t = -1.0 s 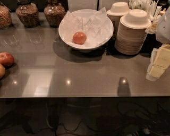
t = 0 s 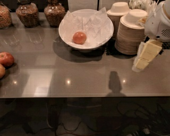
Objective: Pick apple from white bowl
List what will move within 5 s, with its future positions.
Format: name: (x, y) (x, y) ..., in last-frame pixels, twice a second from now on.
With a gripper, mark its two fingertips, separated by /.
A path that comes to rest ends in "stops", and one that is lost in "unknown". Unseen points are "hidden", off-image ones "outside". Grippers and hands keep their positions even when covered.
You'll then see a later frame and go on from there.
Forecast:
robot gripper: (136, 70)/(135, 63) (120, 61)/(119, 53) (103, 51)/(104, 43) (90, 43)/(91, 35) (83, 39)/(85, 31) (82, 39)/(84, 32) (80, 39)/(82, 31) (79, 38)/(81, 31) (79, 41)/(82, 32) (79, 44)/(82, 32) (78, 46)/(81, 32)

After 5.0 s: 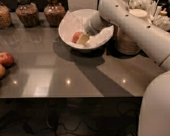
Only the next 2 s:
red apple: (79, 38) (79, 38) (80, 36) (80, 34) (80, 31)
robot gripper: (78, 46)/(81, 32) (77, 45)/(81, 32) (77, 44)/(81, 31) (78, 41)/(82, 29) (78, 39)/(82, 27)

